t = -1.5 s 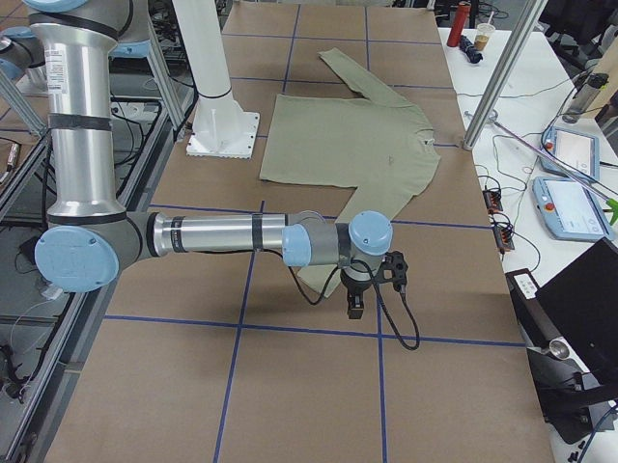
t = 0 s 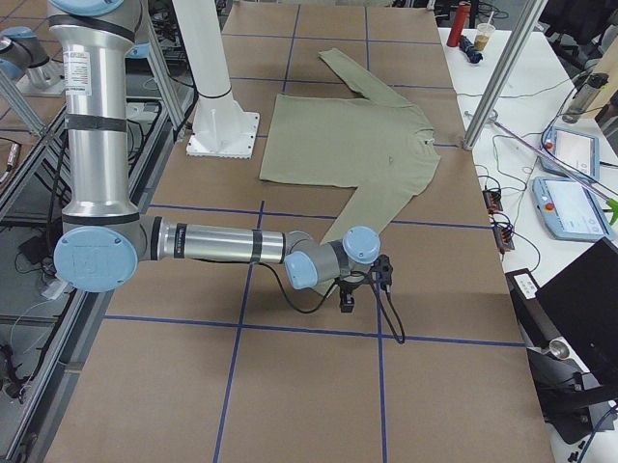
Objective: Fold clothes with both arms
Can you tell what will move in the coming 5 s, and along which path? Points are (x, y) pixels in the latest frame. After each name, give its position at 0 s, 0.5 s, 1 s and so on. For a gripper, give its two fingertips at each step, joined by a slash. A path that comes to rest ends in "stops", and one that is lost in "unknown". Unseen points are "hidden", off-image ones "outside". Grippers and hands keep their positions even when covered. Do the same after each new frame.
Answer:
olive green long-sleeve shirt: (353, 154) (353, 154) (353, 154) (353, 154) (353, 154) (353, 154) (354, 153) (354, 149) (353, 144) (352, 141) (350, 138)
robot's right gripper: (342, 276)/(343, 305) (336, 279)/(335, 305) (334, 280)/(332, 302) (331, 282)/(330, 301) (329, 284)/(327, 300) (328, 287)/(327, 296) (327, 285)/(327, 285) (341, 225)/(341, 225) (370, 137)/(370, 138) (367, 91)/(367, 91) (360, 84)/(360, 85)

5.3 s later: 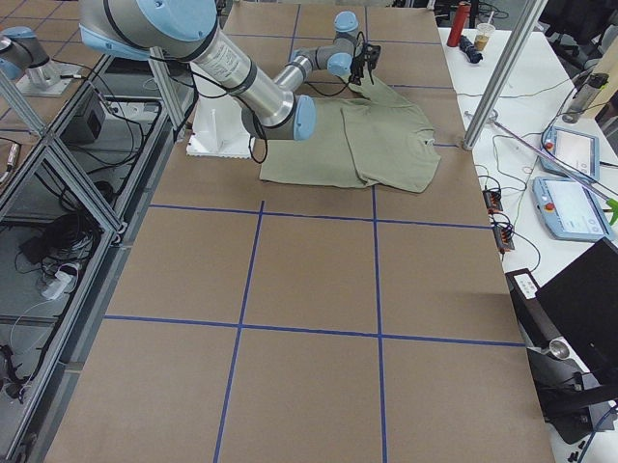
robot's left gripper: outside (343, 5)/(340, 11) (344, 27)/(342, 33) (341, 38)/(337, 43) (339, 40)/(335, 46) (339, 44)/(335, 49) (338, 45)/(333, 50) (336, 47)/(331, 52) (333, 51)/(331, 52) (332, 50)/(332, 50) (342, 52)/(342, 52)
robot's right gripper: (361, 79)/(359, 85) (366, 78)/(360, 95) (375, 105)/(368, 124) (374, 116)/(367, 136) (374, 114)/(366, 135) (374, 114)/(366, 134) (373, 113)/(366, 133) (370, 115)/(363, 135) (369, 117)/(361, 138) (372, 137)/(364, 159) (370, 185)/(365, 210)

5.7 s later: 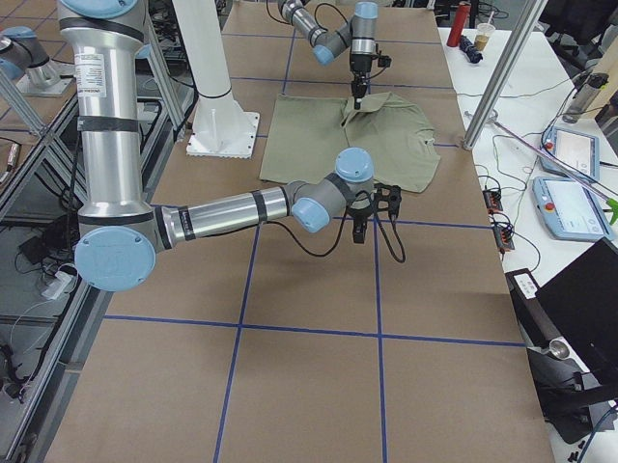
robot's left gripper: (357, 111)/(357, 111) (369, 144)/(369, 144) (369, 153)/(373, 154) (357, 140)/(367, 141) (338, 114)/(343, 118) (338, 104)/(339, 112) (338, 94)/(338, 102) (339, 89)/(339, 97) (338, 89)/(339, 97) (338, 88)/(340, 96) (336, 86)/(337, 93)
robot's right gripper: (365, 212)/(362, 239) (364, 214)/(360, 241) (362, 214)/(359, 241) (361, 195)/(356, 220) (340, 164)/(330, 185) (310, 153)/(297, 171) (282, 156)/(267, 171) (271, 169)/(257, 182) (267, 171)/(255, 183) (264, 175)/(258, 181) (262, 174)/(262, 174)

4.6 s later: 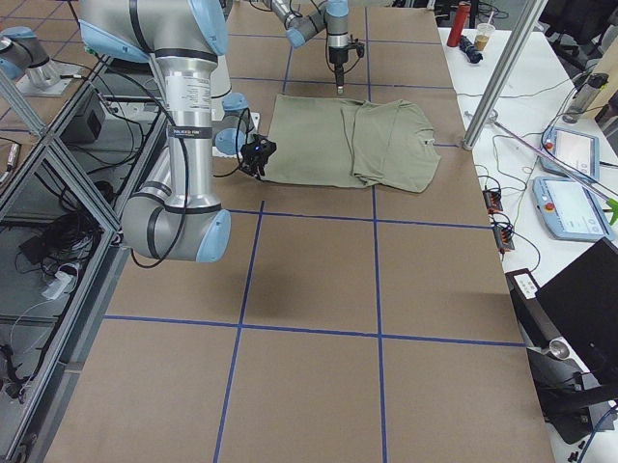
robot's left gripper: (338, 88)/(340, 96) (335, 85)/(337, 91) (316, 83)/(319, 89) (294, 88)/(298, 96) (283, 90)/(287, 99) (275, 95)/(278, 102) (275, 96)/(277, 102) (276, 97)/(277, 101) (276, 99)/(276, 99) (275, 91)/(275, 91) (267, 79)/(267, 79)
robot's right gripper: (263, 176)/(259, 180) (263, 173)/(262, 174) (264, 170)/(263, 171) (266, 169)/(265, 169) (267, 168)/(266, 168) (267, 168)/(267, 168) (267, 167)/(267, 168) (267, 168)/(267, 168) (267, 168)/(267, 168) (267, 165)/(266, 165) (258, 159)/(257, 160)

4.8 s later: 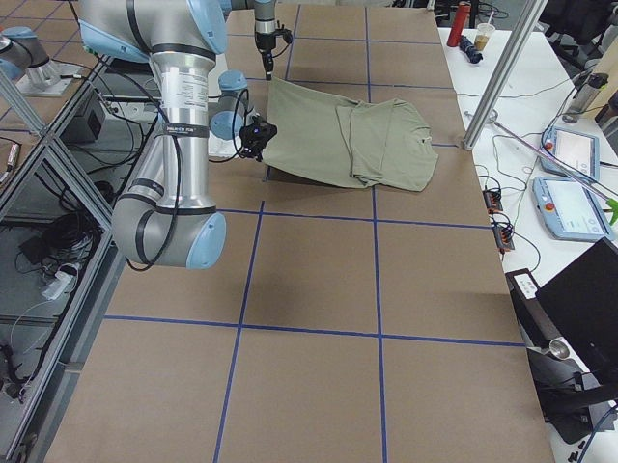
olive green long-sleeve shirt: (346, 138) (355, 140) (364, 142) (370, 143) (374, 143) (378, 144) stops
robot's left gripper: (269, 82)/(269, 82) (270, 75)/(270, 76) (311, 73)/(311, 73) (355, 78)/(355, 78) (377, 90)/(377, 90) (382, 97)/(382, 97) (386, 97)/(386, 97) (390, 95)/(390, 95) (395, 92)/(395, 92) stops
robot's right gripper: (261, 161)/(260, 161) (262, 149)/(262, 149) (308, 142)/(308, 142) (362, 152)/(362, 152) (394, 168)/(394, 169) (403, 181)/(403, 181) (409, 182)/(409, 182) (412, 181)/(412, 181) (412, 182)/(411, 183) (413, 180)/(411, 182) (407, 165)/(399, 175)

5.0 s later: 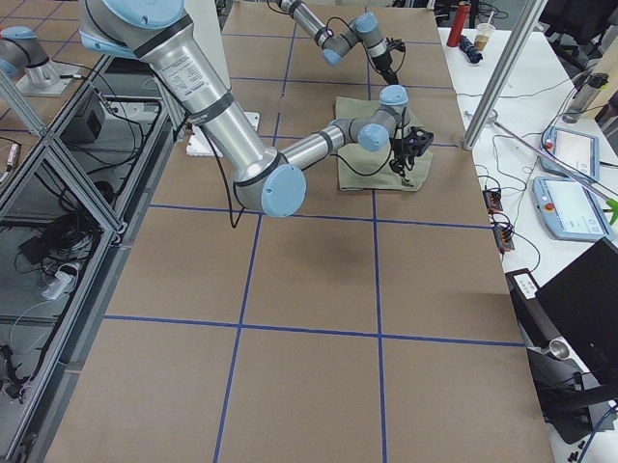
olive green long-sleeve shirt: (381, 145) (381, 145) (381, 145) (381, 145) (381, 145) (381, 145) (358, 153) (335, 162) (320, 166) (313, 167) (310, 168)
robot's left gripper: (393, 90)/(397, 93) (392, 87)/(396, 90) (393, 87)/(396, 89) (393, 86)/(397, 89) (393, 86)/(397, 88) (393, 85)/(397, 88) (392, 85)/(396, 88) (381, 83)/(384, 85) (365, 85)/(369, 86) (335, 95)/(340, 96) (319, 107)/(325, 109)
robot's right gripper: (408, 165)/(401, 176) (367, 162)/(356, 174) (346, 176)/(335, 187) (345, 181)/(335, 191) (347, 183)/(339, 191) (346, 186)/(345, 186) (335, 177)/(334, 178) (274, 171)/(274, 171) (232, 175)/(230, 177) (248, 161)/(233, 173) (284, 146)/(265, 160)

